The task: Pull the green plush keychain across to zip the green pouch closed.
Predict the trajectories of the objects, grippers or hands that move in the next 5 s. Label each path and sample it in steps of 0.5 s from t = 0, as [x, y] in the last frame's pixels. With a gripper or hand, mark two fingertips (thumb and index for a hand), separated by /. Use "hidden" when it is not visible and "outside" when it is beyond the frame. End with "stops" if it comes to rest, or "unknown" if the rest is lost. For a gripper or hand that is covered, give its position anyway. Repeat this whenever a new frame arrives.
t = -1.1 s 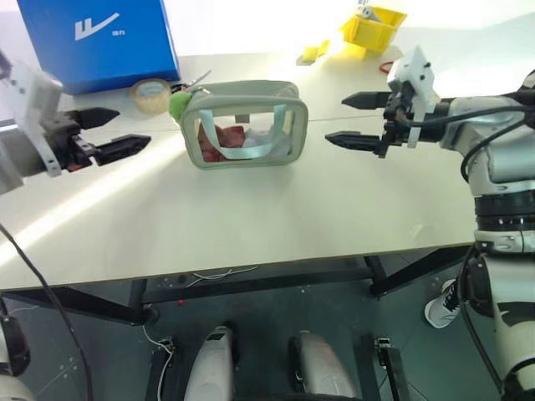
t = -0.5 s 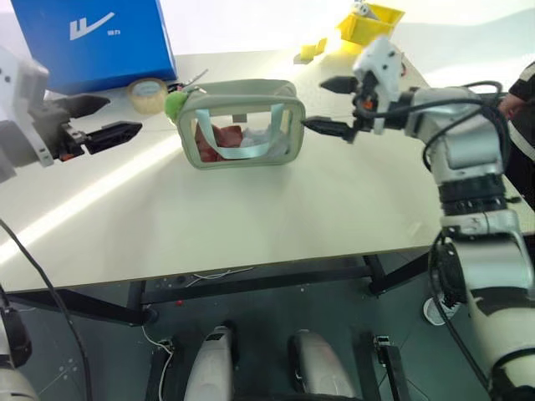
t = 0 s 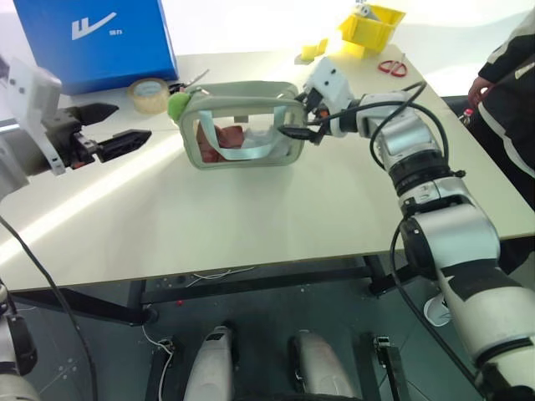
green pouch with clear window: [242, 124] [247, 136] [253, 149] [254, 155] [249, 155] [248, 155] [247, 155] [248, 154] [237, 151] stops
green plush keychain: [179, 105] [182, 104] [185, 126] [184, 140] [189, 132] [216, 117] [214, 116] [217, 113] [204, 109] [201, 109] [234, 126]
left gripper: [119, 107]/[152, 133] [113, 106]/[147, 131] [117, 103]/[150, 128] [142, 116]/[172, 140] [184, 128]/[203, 145] [217, 123]/[221, 126] [178, 109]/[201, 144] [186, 138]/[199, 150] [181, 148]/[183, 150] stops
right gripper: [288, 101]/[277, 129] [293, 132]/[286, 145] [305, 127]/[300, 136] [305, 127]/[300, 136] [300, 129]/[294, 138] [298, 129]/[293, 138] [299, 129]/[293, 138] [300, 129]/[295, 138] [296, 104]/[288, 132] [197, 94]/[191, 125] [232, 113]/[228, 136]
human hand: [480, 101]/[473, 108] [494, 112]/[487, 118] [508, 124]/[502, 130] [498, 114]/[492, 120] [491, 111]/[485, 117] [505, 124]/[499, 130] [494, 110]/[488, 117] [487, 107]/[481, 114] [502, 122]/[497, 128] [493, 113]/[487, 119] [491, 110]/[484, 116]

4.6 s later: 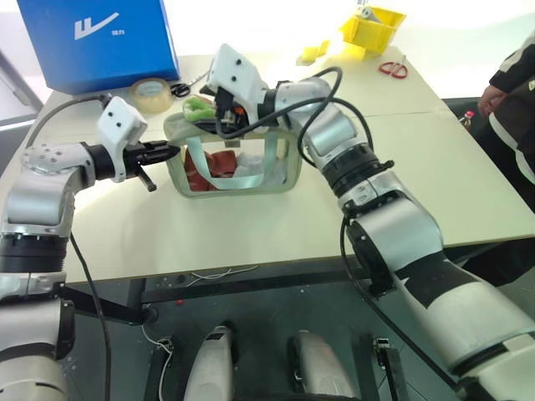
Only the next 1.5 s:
green plush keychain: [200, 109] [243, 130] [286, 151] hidden
right gripper: [198, 92]/[192, 122] [241, 119]/[237, 139] [284, 145]/[281, 156] [304, 164]/[303, 169]

